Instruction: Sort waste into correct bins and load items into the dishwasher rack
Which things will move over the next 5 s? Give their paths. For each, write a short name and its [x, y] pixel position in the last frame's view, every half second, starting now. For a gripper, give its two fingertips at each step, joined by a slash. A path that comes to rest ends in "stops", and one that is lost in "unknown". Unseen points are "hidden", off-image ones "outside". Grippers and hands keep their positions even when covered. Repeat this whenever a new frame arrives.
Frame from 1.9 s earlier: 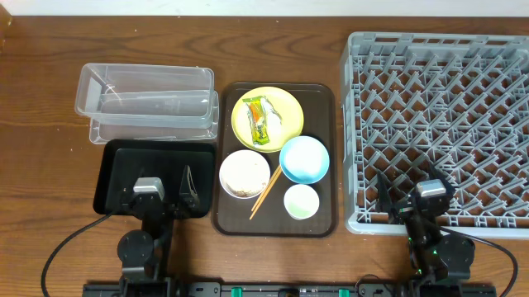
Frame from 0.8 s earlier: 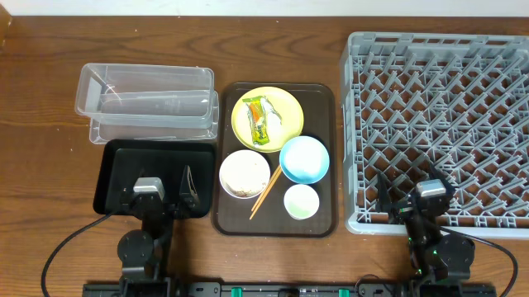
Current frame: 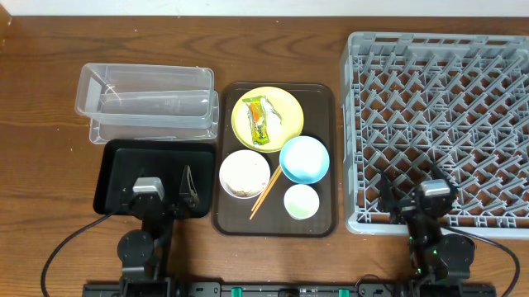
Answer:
green snack wrapper: [257, 120] [257, 120] [257, 120] [257, 120] [257, 120] [256, 121] [224, 113] [189, 106] [179, 107] [166, 111] [166, 111]
robot's left gripper: [147, 170]/[187, 168] [151, 178]/[189, 173] [151, 160]/[192, 151] [178, 107]/[215, 102] [237, 112]/[269, 116] [247, 124]/[267, 127] [254, 118]/[254, 118] [165, 83]/[185, 75] [224, 84]/[248, 80] [270, 121]/[285, 121] [238, 81]/[239, 81]
robot's right gripper: [384, 171]/[430, 165] [399, 163]/[447, 165] [401, 150]/[449, 151] [395, 143]/[442, 143] stops

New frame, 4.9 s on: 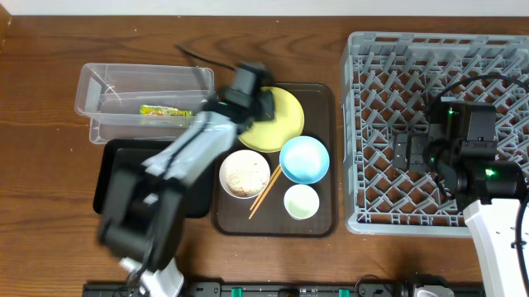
pale pink bowl: [245, 174] [245, 174] [245, 174] [245, 174] [242, 175] [230, 175] [212, 172] [193, 170] [183, 162] [174, 163] [169, 158]
leftover rice: [245, 178] [245, 178] [245, 178] [245, 178] [242, 179] [229, 182] [206, 185] [183, 188] [180, 189] stops
robot's left gripper: [259, 99]/[260, 99] [171, 87]/[190, 79] [216, 127]/[235, 124] [260, 168]/[277, 170] [266, 176]/[267, 177] [257, 171]/[258, 172] [214, 154]/[215, 154] [193, 161]/[193, 161] [174, 151]/[174, 151] [161, 150]/[161, 149] [159, 148]/[158, 148]

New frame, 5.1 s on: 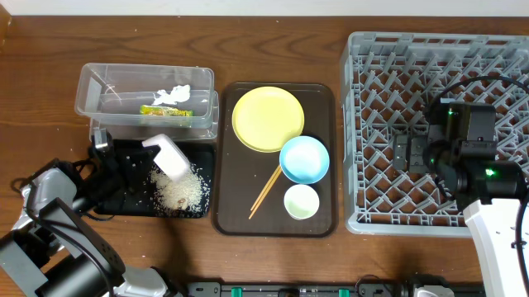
pale pink bowl: [168, 157] [185, 163] [223, 170] [244, 176] [247, 178] hidden [247, 178] stops
white cup: [301, 201] [301, 201] [301, 201] [301, 201] [301, 201] [296, 196] [285, 157] [306, 128] [322, 115] [325, 116] [342, 116]
robot's left gripper: [159, 148]/[158, 148] [186, 157]/[185, 157] [246, 172]/[247, 172] [252, 180]/[270, 185] [265, 164]/[287, 174] [286, 205]/[287, 206] [271, 132]/[272, 132] [302, 110]/[303, 109] [311, 122]/[311, 122] [311, 123]/[311, 123] [300, 116]/[307, 107]
robot's right gripper: [395, 144]/[441, 144] [395, 144]/[441, 144] [395, 145]/[441, 145] [395, 145]/[441, 145] [395, 145]/[441, 145] [395, 145]/[441, 145] [391, 134]/[437, 133] [328, 143]/[350, 118] [320, 131]/[331, 99] [322, 130]/[328, 110] [330, 125]/[342, 111]

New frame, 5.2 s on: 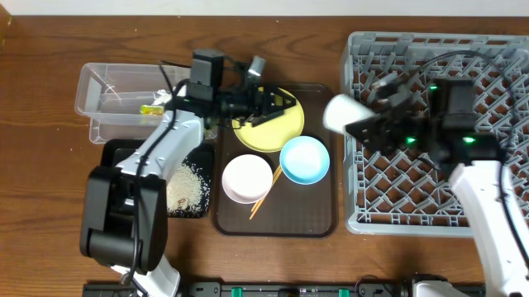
white cup: [348, 116] [414, 149] [455, 174] [448, 182] [443, 182] hidden hidden hidden [443, 182] hidden hidden
light blue bowl: [304, 159] [304, 159] [304, 159] [304, 159] [304, 159] [302, 157] [301, 156] [341, 99] [384, 38] hidden hidden
robot's left gripper: [282, 111]/[293, 101] [209, 127]/[241, 122] [187, 131]/[223, 127] [185, 133]/[223, 128] [166, 162]/[205, 149] [163, 163]/[202, 148] stops
robot's right gripper: [352, 126]/[369, 117] [438, 155]/[463, 161] [454, 171]/[480, 179] [432, 167]/[475, 183] [375, 103]/[410, 97] [305, 142]/[323, 127] [318, 143]/[318, 143] [339, 109]/[339, 109] [428, 28]/[428, 28] [421, 51]/[421, 51] [395, 81]/[400, 79]

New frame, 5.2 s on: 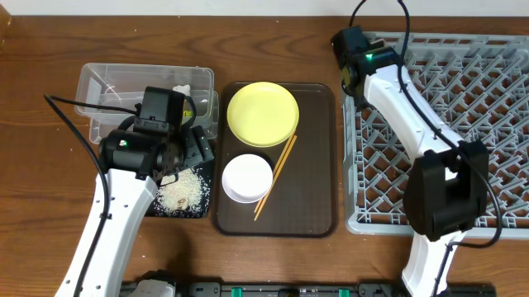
pale pink bowl: [247, 178] [247, 178] [247, 178] [250, 174] [256, 162] [262, 151] [330, 119] [413, 82] [457, 63] [444, 71] [430, 79]
wooden chopstick: [275, 178] [275, 178] [275, 178] [278, 179] [285, 182] [293, 184] [296, 185] [299, 186] stops
robot's left gripper: [162, 163]/[201, 147] [162, 162]/[201, 147] [162, 162]/[201, 147] [147, 166]/[185, 147] [112, 176]/[146, 149] stops
robot's right gripper: [375, 92]/[405, 85] [310, 79]/[339, 74] [278, 120]/[303, 113] [273, 147]/[298, 141] [266, 173]/[273, 170] [279, 156]/[279, 156] [403, 38]/[403, 38] [479, 47]/[479, 47] [461, 60]/[461, 60] [412, 85]/[429, 81] [351, 82]/[376, 80]

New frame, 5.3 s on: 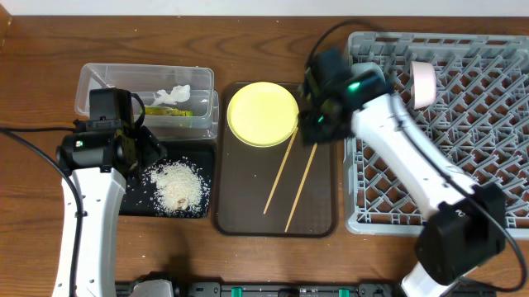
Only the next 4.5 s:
wooden chopstick: [301, 186] [303, 186] [309, 182] [328, 162] [380, 152] [376, 174] stops
wooden chopstick: [281, 170] [281, 170] [281, 170] [281, 170] [281, 170] [281, 170] [281, 170] [283, 171] [300, 161] [336, 134]
robot's right gripper: [300, 144]/[317, 141] [298, 187]/[310, 187] [309, 185]/[309, 185] [323, 144]/[323, 144] [384, 145]/[384, 145] [379, 140]/[398, 139] [299, 131]/[320, 127] [271, 173]/[290, 170] [293, 172]/[293, 172] [344, 129]/[344, 129]

